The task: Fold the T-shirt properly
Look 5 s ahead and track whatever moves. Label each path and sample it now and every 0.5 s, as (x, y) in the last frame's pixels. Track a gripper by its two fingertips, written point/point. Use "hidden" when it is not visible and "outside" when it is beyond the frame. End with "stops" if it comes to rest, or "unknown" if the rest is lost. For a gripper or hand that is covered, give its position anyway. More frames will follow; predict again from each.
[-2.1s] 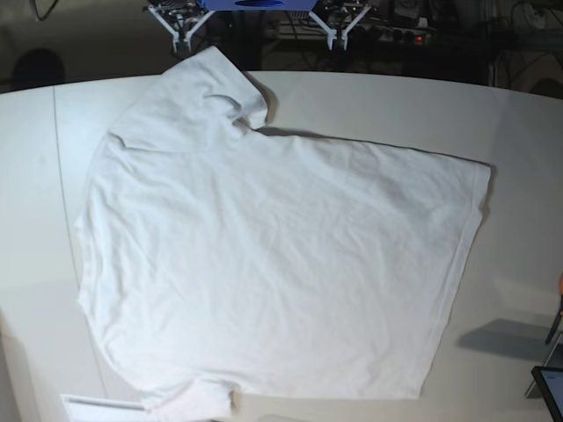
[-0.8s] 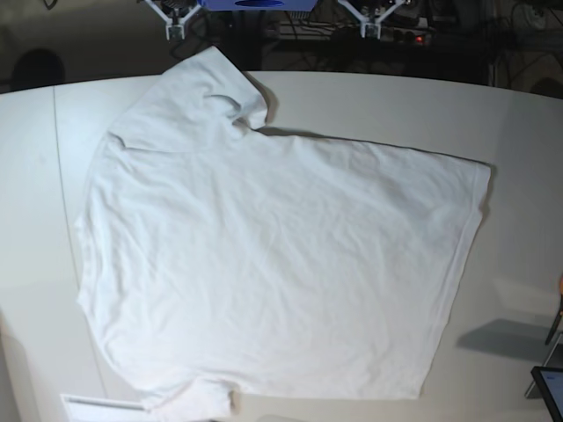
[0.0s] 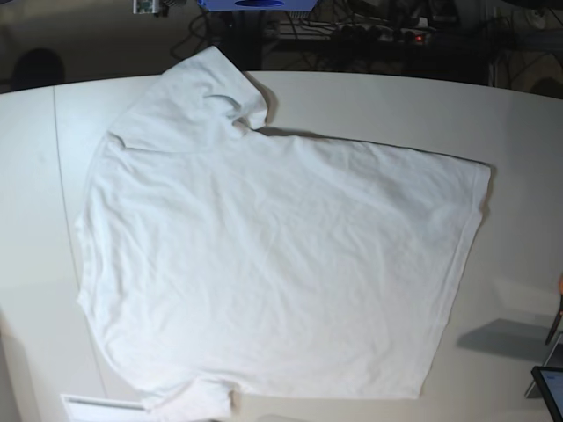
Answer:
robot's left gripper: (398, 26)/(398, 26) (473, 64)/(473, 64) (488, 95)/(488, 95) (494, 101)/(494, 101) (495, 102)/(495, 102) (494, 104)/(494, 104) (494, 99)/(494, 99) (494, 101)/(494, 101) (491, 120)/(476, 123) (481, 132)/(460, 138) (488, 138)/(472, 147)
robot's right gripper: (168, 15)/(164, 15) (116, 57)/(111, 56) (146, 104)/(140, 102) (148, 114)/(128, 106) (171, 69)/(152, 59) (185, 86)/(166, 78) (149, 99)/(131, 90) (179, 98)/(162, 90) (195, 90)/(186, 86) (211, 80)/(202, 76) (215, 75)/(214, 74)

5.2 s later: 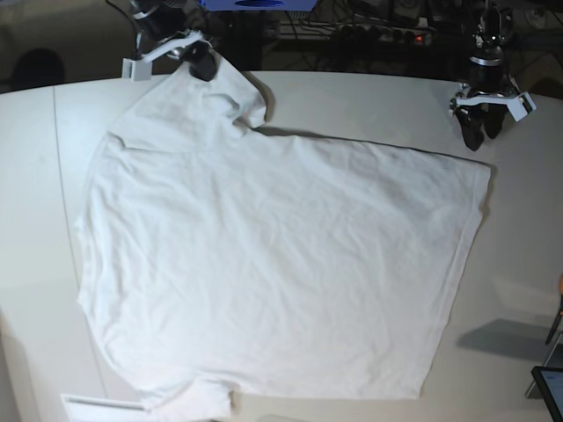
white T-shirt: (266, 251) (266, 251) (266, 251) (266, 251) (266, 251) (278, 248) (291, 244) (291, 262) (290, 268) (289, 272) (287, 275)
robot's left gripper: (484, 135)/(468, 145) (496, 135)/(480, 153) (487, 160)/(471, 179) (470, 178)/(454, 196) (459, 174)/(458, 174) (482, 155)/(481, 155) (483, 153)/(483, 154) (489, 181)/(488, 182) (490, 192)/(489, 193) (484, 223)/(483, 225) (479, 237)/(479, 238)
robot's right gripper: (214, 75)/(213, 74) (218, 73)/(217, 72) (217, 73)/(216, 72) (217, 74)/(216, 74) (216, 80)/(215, 79) (205, 87)/(204, 87) (199, 117)/(198, 117) (203, 176)/(202, 176) (197, 203)/(196, 203) (191, 222)/(190, 222) (188, 236)/(187, 235)

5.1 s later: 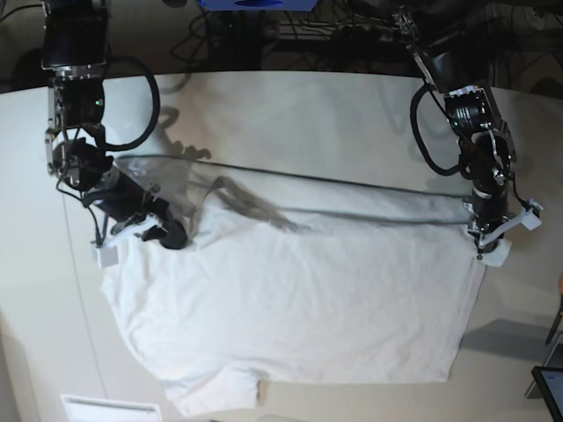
robot's left gripper: (481, 248)/(480, 249) (463, 257)/(463, 258) (460, 259)/(459, 260) (452, 268)/(451, 270) (472, 256)/(472, 257) (483, 268)/(471, 290) (499, 289)/(486, 311) (487, 221)/(487, 221) (495, 221)/(495, 221) (494, 218)/(494, 218) (494, 213)/(493, 213)
robot's right gripper: (188, 240)/(187, 240) (185, 253)/(184, 252) (196, 290)/(186, 281) (230, 319)/(219, 309) (206, 307)/(195, 300) (215, 251)/(202, 247) (215, 202)/(201, 201) (237, 205)/(221, 200) (235, 223)/(220, 215) (232, 229)/(224, 225) (255, 242)/(254, 242)

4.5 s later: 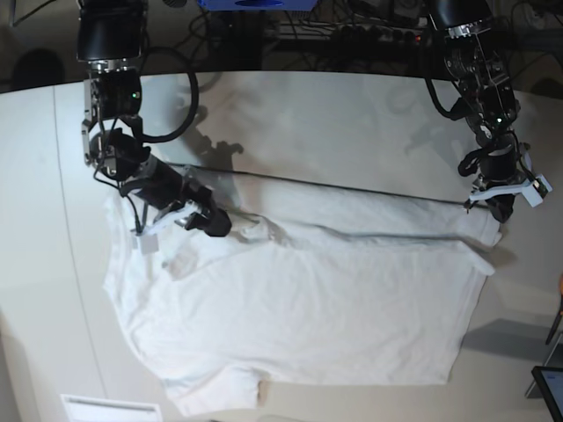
robot's left gripper: (494, 218)/(494, 218) (494, 213)/(493, 213) (512, 202)/(512, 202) (510, 202)/(510, 202) (510, 203)/(510, 203) (513, 202)/(513, 202) (513, 202)/(513, 202) (509, 214)/(509, 214) (489, 232)/(489, 232) (475, 231)/(474, 231) (477, 241)/(477, 241)
robot's right gripper: (232, 229)/(224, 225) (255, 242)/(254, 242) (259, 272)/(258, 271) (262, 290)/(241, 288) (243, 240)/(239, 239) (239, 242)/(239, 242) (227, 274)/(226, 274) (223, 282)/(223, 282) (184, 218)/(184, 218) (184, 196)/(184, 196) (185, 194)/(184, 194)

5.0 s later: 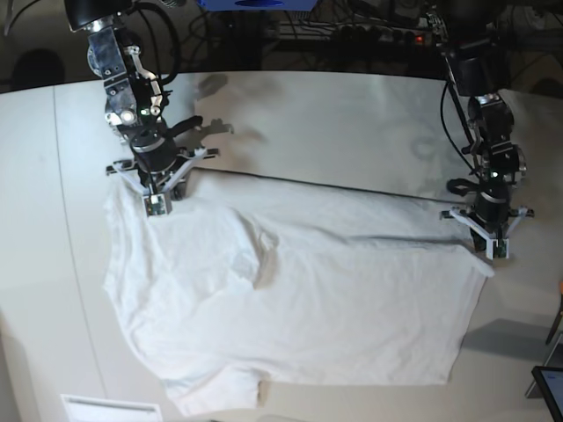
white T-shirt: (287, 280) (287, 280) (287, 280) (287, 279) (287, 279) (284, 268) (284, 268) (284, 268) (290, 258) (298, 242) (299, 236)
robot's left gripper: (477, 241)/(477, 241) (467, 260)/(467, 260) (461, 261)/(461, 261) (472, 238)/(472, 238) (467, 227)/(467, 227) (469, 193)/(469, 193) (495, 229)/(495, 229) (465, 238)/(465, 239) (455, 214)/(455, 214) (464, 178)/(464, 178) (458, 176)/(458, 176)
robot's right gripper: (185, 194)/(184, 194) (186, 195)/(186, 195) (186, 191)/(186, 191) (172, 198)/(171, 198) (153, 200)/(153, 200) (154, 179)/(154, 179) (154, 181)/(153, 181) (154, 180)/(153, 180) (138, 176)/(137, 176) (135, 158)/(135, 158) (126, 147)/(126, 147)

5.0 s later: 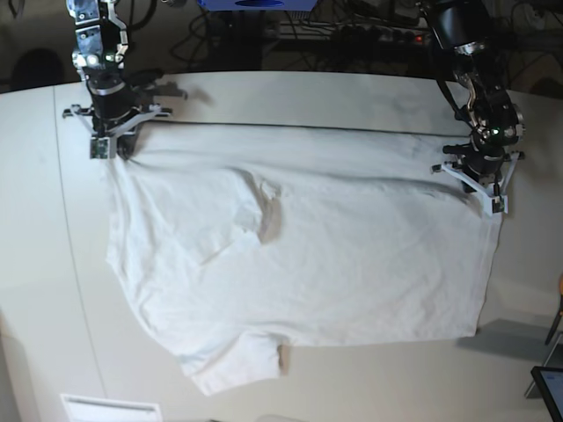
white T-shirt: (299, 236) (278, 248) (249, 246) (242, 230) (241, 219) (239, 213) (239, 209) (243, 205) stops
robot's left gripper: (458, 176)/(458, 176) (430, 189)/(430, 189) (407, 191)/(407, 191) (397, 161)/(397, 161) (396, 145)/(396, 145) (395, 139)/(395, 139) (403, 140)/(403, 140) (419, 140)/(419, 140) (441, 166)/(440, 166) (486, 228)/(486, 228) (491, 222)/(491, 222)
robot's right gripper: (126, 147)/(126, 147) (104, 157)/(104, 157) (72, 150)/(72, 150) (66, 140)/(65, 140) (62, 128)/(62, 128) (55, 119)/(55, 119) (56, 116)/(56, 116) (55, 133)/(55, 133) (37, 166)/(37, 166) (71, 286)/(62, 286) (94, 310)/(81, 306)

